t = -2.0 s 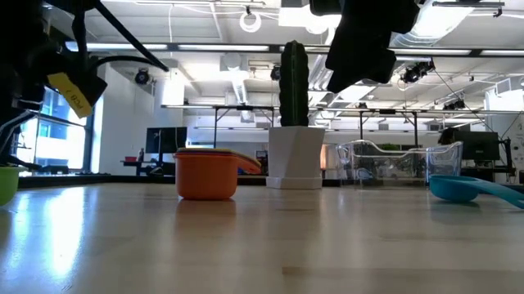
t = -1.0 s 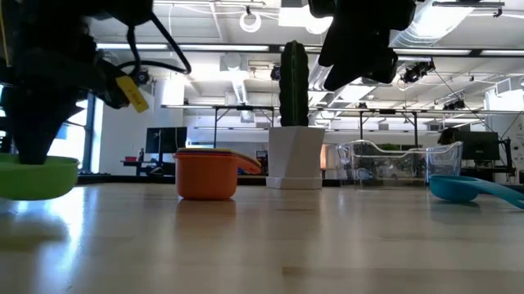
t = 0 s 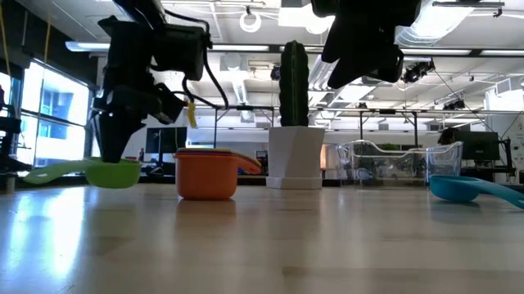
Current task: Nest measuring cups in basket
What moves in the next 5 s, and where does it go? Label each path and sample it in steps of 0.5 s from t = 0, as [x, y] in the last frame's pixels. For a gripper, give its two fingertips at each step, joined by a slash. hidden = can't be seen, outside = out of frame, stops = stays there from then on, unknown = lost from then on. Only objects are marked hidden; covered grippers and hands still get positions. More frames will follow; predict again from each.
green measuring cup: [95, 173] [117, 171] [121, 170] [122, 170] [121, 172] [122, 176] [124, 180] stops
robot's left gripper: [110, 170]/[110, 170] [126, 170]/[126, 170] [130, 170]/[130, 170] [130, 170]/[130, 170] [130, 170]/[130, 170] [130, 170]/[132, 170] [131, 170]/[133, 170] [140, 160]/[142, 159] [143, 150]/[144, 150] [142, 150]/[143, 151] [128, 151]/[129, 151]
robot's right gripper: [328, 63]/[333, 86] [322, 66]/[328, 88] [308, 72]/[321, 91] [294, 80]/[311, 97] [288, 89]/[304, 103] [286, 91]/[303, 105] [282, 89]/[299, 103] [279, 88]/[295, 102] [276, 85]/[291, 100] [275, 87]/[290, 101] [253, 64]/[266, 81]

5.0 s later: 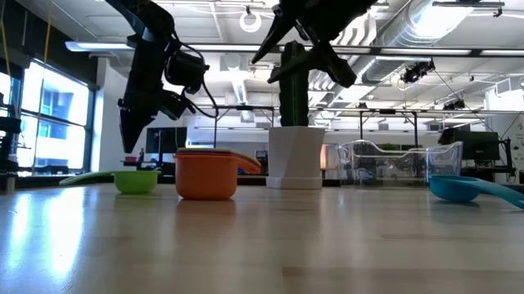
green measuring cup: [124, 180] [124, 180] [124, 180] [124, 180] [124, 180] [124, 180] [124, 180] [122, 181] [117, 181] [110, 183] [108, 187]
robot's left gripper: [128, 151]/[129, 151] [125, 141]/[125, 141] [121, 118]/[122, 117] [119, 107]/[120, 105] [103, 133]/[106, 132] [111, 157]/[115, 157] [123, 175]/[128, 175] [135, 185]/[139, 185] [137, 189]/[140, 189] [125, 192]/[126, 192] [100, 195]/[97, 195]
robot's right gripper: [253, 64]/[266, 81] [241, 45]/[253, 63] [226, 5]/[235, 26] outside [220, 20]/[233, 37] [234, 44]/[247, 58] stops

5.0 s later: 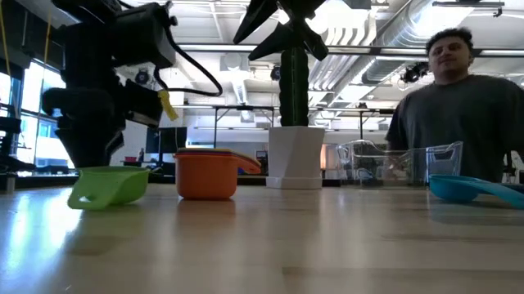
green measuring cup: [108, 187] [117, 185] stops
robot's left gripper: [100, 195]/[97, 195] [65, 196]/[61, 195] [64, 159]/[64, 156] [24, 153]/[23, 149] outside outside outside [58, 6]/outside outside [86, 8]/outside [88, 12]/outside
robot's right gripper: [234, 44]/[248, 58] [233, 37]/[246, 54] [233, 14]/[246, 35] outside/[250, 21] outside/[253, 10] outside outside outside outside [117, 29]/[127, 48] [73, 56]/[83, 68]

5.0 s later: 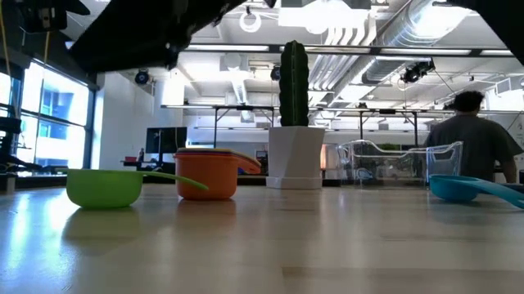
green measuring cup: [116, 187] [116, 187] [117, 186] [127, 179] [125, 151] [163, 138] [198, 124] [218, 113] [211, 120] [212, 127] [211, 129]
robot's left gripper: [88, 12]/outside [87, 13]/outside [86, 16]/[86, 1] [86, 16]/[86, 1] [85, 18]/[85, 2] [83, 23]/[82, 8] [81, 27]/[81, 13] [77, 33]/[76, 20] stops
robot's right gripper: [73, 56]/[83, 68] [84, 138]/[91, 139] [97, 189]/[106, 186] [93, 184]/[95, 184] [92, 138]/[93, 138] [134, 120]/[134, 120] [190, 119]/[190, 119] [223, 119]/[222, 119] [212, 121]/[211, 121] [213, 125]/[213, 125] [213, 125]/[212, 125]

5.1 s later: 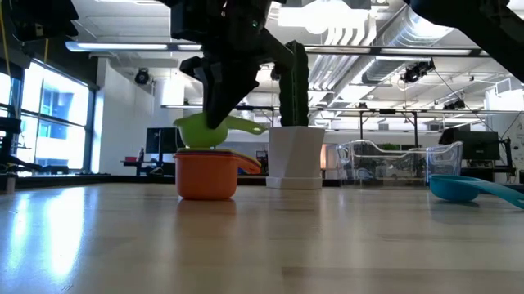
green measuring cup: [210, 130] [212, 140] [215, 159] stops
robot's left gripper: [76, 33]/[76, 20] [76, 33]/[76, 20] [76, 33]/[76, 20] [82, 34]/[82, 21] [97, 59]/[99, 52] [92, 63]/[92, 57] [90, 63]/[89, 57] [90, 63]/[88, 57] [86, 62]/[83, 56] [87, 61]/[86, 54] [90, 61]/[89, 54]
robot's right gripper: [212, 127]/[211, 127] [212, 135]/[206, 135] [229, 140]/[223, 140] [256, 138]/[252, 140] [245, 150]/[246, 151] [248, 160]/[252, 159] [261, 157]/[265, 156] [286, 143]/[291, 142] [370, 140]/[373, 137] [417, 141]/[425, 139] [437, 174]/[448, 169]

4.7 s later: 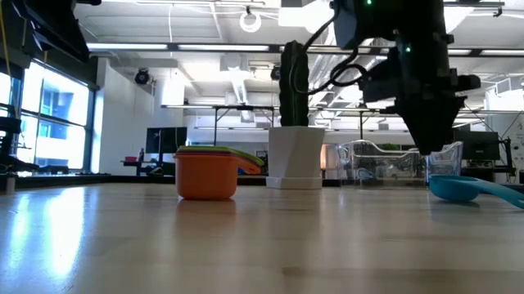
teal measuring cup: [471, 189] [472, 190] [446, 174] [378, 134] [309, 94] [258, 77] [231, 95] [219, 112] [218, 128] [216, 143] [214, 155]
robot's right gripper: [426, 156]/[436, 153] [438, 187]/[449, 183] [446, 188]/[447, 188] [368, 137]/[368, 137] [298, 83]/[298, 83] [259, 54]/[259, 54] [239, 92]/[239, 92] [228, 122]/[228, 122] [230, 132]/[229, 132] [232, 134]/[227, 129] [238, 131]/[234, 126]

